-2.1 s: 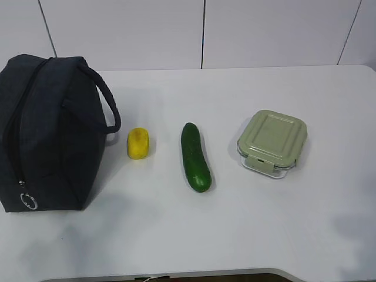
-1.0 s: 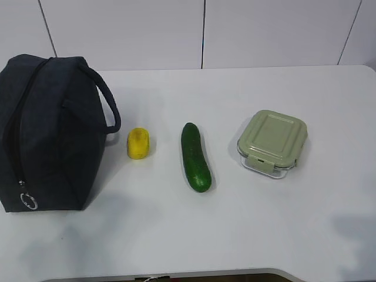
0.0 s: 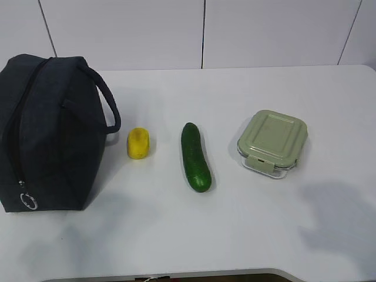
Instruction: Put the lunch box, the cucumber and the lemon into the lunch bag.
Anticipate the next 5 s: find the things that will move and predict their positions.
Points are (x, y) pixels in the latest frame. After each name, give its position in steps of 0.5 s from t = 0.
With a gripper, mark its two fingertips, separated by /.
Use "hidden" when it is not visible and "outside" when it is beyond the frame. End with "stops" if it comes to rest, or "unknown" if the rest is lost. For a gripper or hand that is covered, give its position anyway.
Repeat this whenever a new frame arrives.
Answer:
robot's right gripper: outside outside (347, 137)/(371, 140) (311, 135)/(332, 148) (296, 142)/(316, 157) (287, 134)/(306, 148) (298, 129)/(313, 146) (292, 140)/(304, 159) (298, 135)/(307, 154) (294, 143)/(304, 161) (294, 135)/(304, 155)

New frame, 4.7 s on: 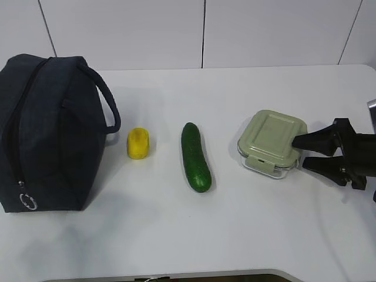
robot's right gripper: (294, 143)/(303, 161) (293, 138)/(302, 159) (290, 139)/(299, 159) (291, 130)/(299, 151) (288, 136)/(296, 157) (288, 130)/(295, 151) (287, 135)/(294, 154) (287, 135)/(294, 154) stops

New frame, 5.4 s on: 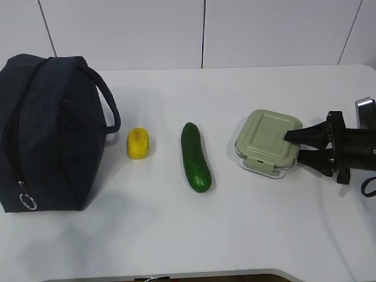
glass lunch box with green lid: (269, 143) (269, 142) (269, 142) (268, 142) (247, 112) (227, 83) (214, 57) (194, 37) (185, 32) (182, 33) (183, 35)
robot's left gripper: outside outside outside outside outside outside outside outside outside/(13, 85) outside/(5, 76) outside/(16, 85)
robot's right gripper: (287, 137)/(292, 153) (287, 136)/(292, 152) (287, 136)/(292, 152) (287, 137)/(292, 153) (277, 108)/(282, 125) (247, 73)/(252, 91) (236, 38)/(242, 59) (214, 22)/(220, 45) (203, 12)/(210, 37) (204, 19)/(212, 43) (204, 20)/(212, 43)

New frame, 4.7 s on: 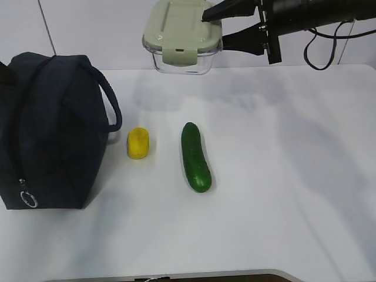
dark blue lunch bag: (54, 132) (54, 132) (55, 132) (58, 132) (66, 133) (76, 135) (80, 135) (78, 135) (75, 136) (71, 137) (69, 137)
glass lunch box with green lid: (183, 35) (182, 35) (173, 38) (141, 45) (112, 41) (102, 52) (106, 84) (111, 98) (98, 106) (86, 113) (81, 116)
yellow lemon: (138, 143) (138, 143) (138, 143) (138, 143) (139, 143) (144, 143) (151, 143) stops
robot's left gripper: outside/(12, 81) outside/(18, 82) (11, 92)/(13, 90) (21, 88)/(21, 88) (44, 85)/(44, 85) (57, 86)/(57, 86) (58, 85)/(58, 85) (59, 83)/(59, 83) (59, 84)/(59, 84) stops
robot's right gripper: (204, 19)/(212, 43) (204, 20)/(212, 43) (203, 20)/(211, 43) (165, 25)/(175, 50) (137, 20)/(149, 47) (120, 36)/(132, 60) (125, 67)/(139, 86) (129, 85)/(145, 100) (114, 90)/(132, 104) (89, 98)/(107, 111) (83, 102)/(100, 117)

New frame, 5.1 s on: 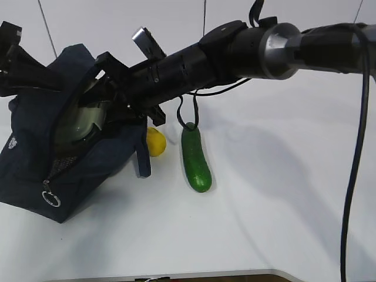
glass lunch box with green lid: (79, 116) (76, 127) (83, 141) stops
robot's right gripper: (83, 102)/(100, 116) (76, 99)/(93, 113) (73, 109)/(89, 122) (98, 96)/(113, 108) (134, 112)/(152, 118) (181, 103)/(200, 105) (189, 116)/(207, 117) (183, 117)/(207, 118) (184, 134)/(209, 134) (180, 132)/(205, 134) (180, 136)/(205, 138)

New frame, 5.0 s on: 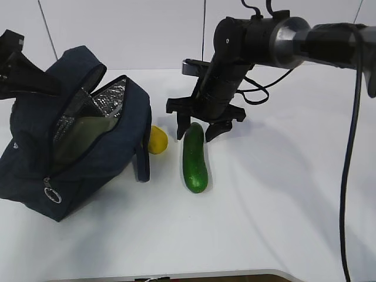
dark blue lunch bag: (70, 137) (70, 137) (70, 137) (70, 137) (70, 137) (70, 137) (70, 137) (70, 136) (69, 136) (61, 134) (56, 135)
glass lunch box with green lid: (82, 142) (82, 142) (82, 142) (82, 142) (82, 142) (82, 142) (82, 142) (82, 142) (79, 141) (70, 140) hidden
green cucumber: (194, 158) (196, 158) (197, 157) (168, 119) (139, 80) (108, 108) (96, 106) (95, 107) (71, 133) hidden hidden
robot's left gripper: (56, 90)/(56, 90) (56, 90)/(56, 90) (56, 90)/(56, 90) (56, 90)/(56, 90) (56, 89)/(56, 89) (57, 88)/(57, 88) (57, 88)/(57, 88) (57, 87)/(57, 87) (57, 87)/(57, 87) (34, 87)/(34, 87) (18, 94)/(18, 94)
robot's right gripper: (180, 136)/(205, 138) (182, 136)/(202, 138) (185, 136)/(201, 138) (177, 78)/(194, 80) (131, 51)/(149, 61) (97, 84)/(115, 95) (91, 77)/(109, 89) (90, 75)/(110, 88) (89, 77)/(114, 92) (91, 67)/(116, 82) (111, 56)/(136, 64)

